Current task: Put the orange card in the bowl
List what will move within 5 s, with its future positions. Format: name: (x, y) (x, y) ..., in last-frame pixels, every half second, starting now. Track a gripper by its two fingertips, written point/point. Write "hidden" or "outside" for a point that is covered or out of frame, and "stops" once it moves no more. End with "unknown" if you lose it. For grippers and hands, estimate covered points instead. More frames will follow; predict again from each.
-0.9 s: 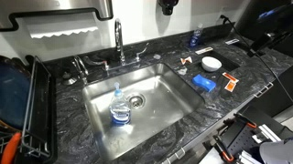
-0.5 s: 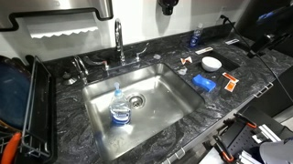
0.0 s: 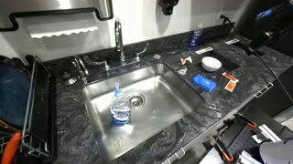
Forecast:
gripper: (265, 44)/(248, 52) (251, 47)/(241, 57) (245, 53)/(243, 63) (236, 54)/(241, 64) (232, 57)/(243, 67) (231, 58)/(244, 68) (231, 70)/(247, 79) (229, 73)/(246, 80) (226, 76)/(242, 83) (223, 81)/(238, 88) (227, 81)/(236, 86)

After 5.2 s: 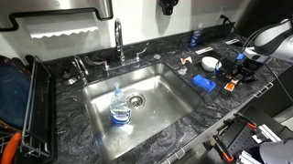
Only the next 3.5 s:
orange card with white border: (230, 86) (230, 85) (227, 85) (223, 75) (220, 57) (215, 49) (213, 57) (210, 64)
gripper: (229, 82)/(235, 85) (230, 83)/(230, 83) (227, 82)/(227, 83) (223, 75)/(223, 75) (223, 53)/(223, 53) (217, 50)/(217, 50) (223, 56)/(223, 57) (215, 54)/(216, 61)

